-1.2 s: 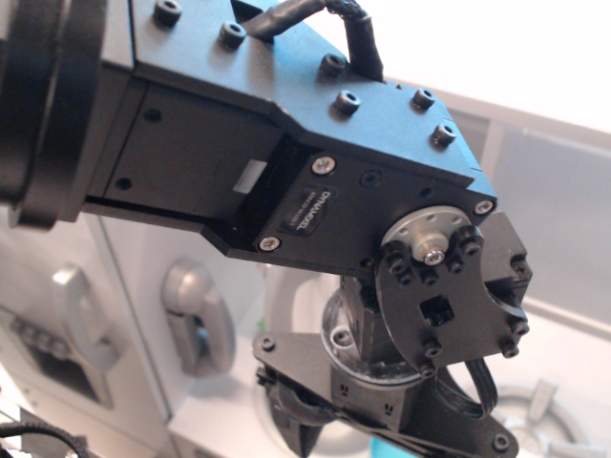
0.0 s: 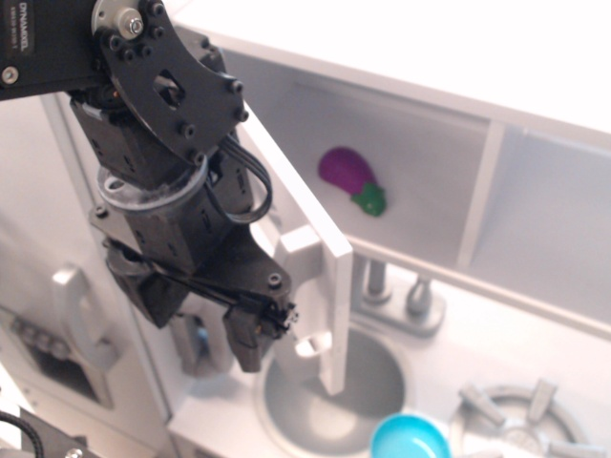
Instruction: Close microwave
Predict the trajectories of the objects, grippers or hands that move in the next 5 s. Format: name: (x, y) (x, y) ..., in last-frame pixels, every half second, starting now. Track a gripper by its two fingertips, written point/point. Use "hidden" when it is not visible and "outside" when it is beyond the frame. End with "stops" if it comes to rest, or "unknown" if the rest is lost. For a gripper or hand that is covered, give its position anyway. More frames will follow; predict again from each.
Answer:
white microwave door: (263, 216) (263, 216) (270, 212) (285, 204) (292, 200) (292, 200) (292, 200) (311, 185) (327, 169) (333, 161) (334, 159)
black robot gripper: (158, 325)/(250, 369) (168, 318)/(258, 359) (200, 303)/(291, 338) (240, 282)/(332, 312) (224, 297)/(314, 329) (199, 288)/(285, 318) (205, 235)/(290, 251) (251, 210)/(336, 224) (287, 185)/(372, 196) (284, 181)/(371, 194) (198, 234)/(284, 253)

